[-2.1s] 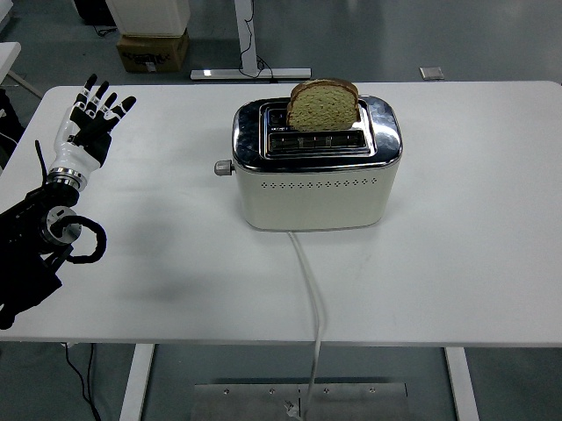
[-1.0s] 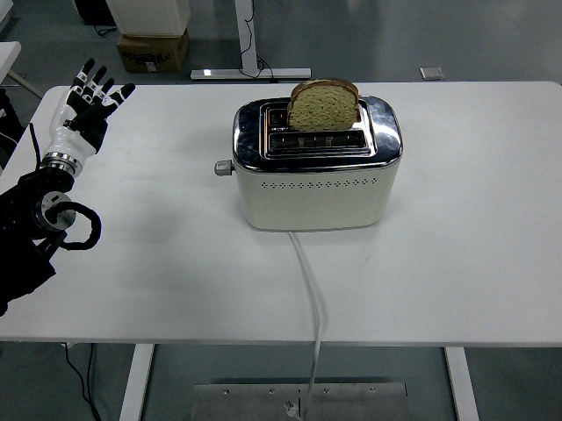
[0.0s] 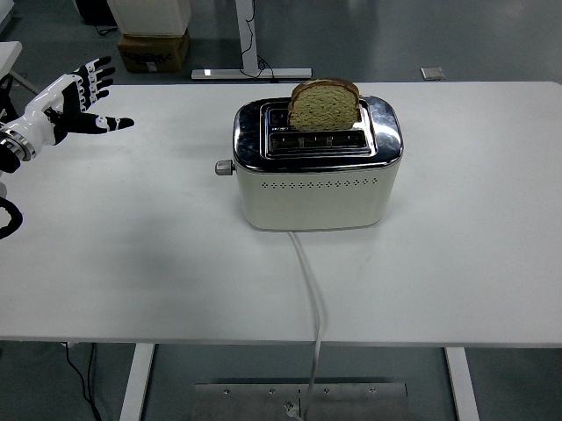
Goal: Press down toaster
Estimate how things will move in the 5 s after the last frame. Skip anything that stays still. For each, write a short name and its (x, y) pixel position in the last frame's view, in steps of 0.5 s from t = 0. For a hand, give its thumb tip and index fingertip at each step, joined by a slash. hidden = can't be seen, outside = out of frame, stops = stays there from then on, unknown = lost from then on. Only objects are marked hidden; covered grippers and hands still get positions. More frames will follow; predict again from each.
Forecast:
slice of bread: (323, 109) (323, 109) (323, 109) (323, 109) (323, 109) (323, 109) (323, 109) (323, 109) (323, 113) (323, 119) (323, 124)
silver toaster lever: (224, 168) (224, 168) (224, 168) (224, 168) (224, 168) (224, 168) (224, 168) (224, 168) (225, 172) (226, 176) (227, 181)
black and white robot hand: (133, 123)/(108, 93) (142, 160)/(137, 107) (135, 202)/(160, 132) (143, 219)/(179, 149) (151, 229)/(191, 161) (157, 227)/(198, 159) (166, 230)/(206, 162) (174, 234)/(214, 168) (177, 238)/(216, 172) (179, 243)/(218, 177) (182, 249)/(219, 183)

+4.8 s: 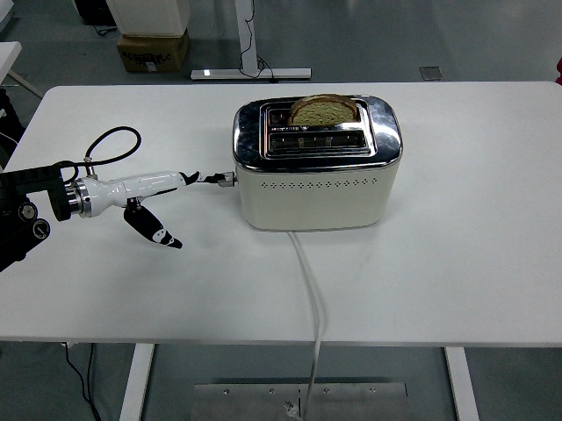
slice of bread: (323, 122) (323, 126) (323, 129) (323, 129) (323, 109) stops
silver toaster lever: (227, 179) (227, 183) (227, 186) (228, 188) (224, 168) stops
black and white robot hand: (181, 246)/(219, 181) (183, 252)/(220, 186) (183, 254)/(219, 190) (182, 256)/(218, 192) (180, 264)/(213, 201) (172, 249)/(197, 187) (155, 215)/(154, 161) (144, 176)/(132, 134) (133, 138)/(118, 111) (123, 118)/(108, 109) (123, 109)/(105, 106)

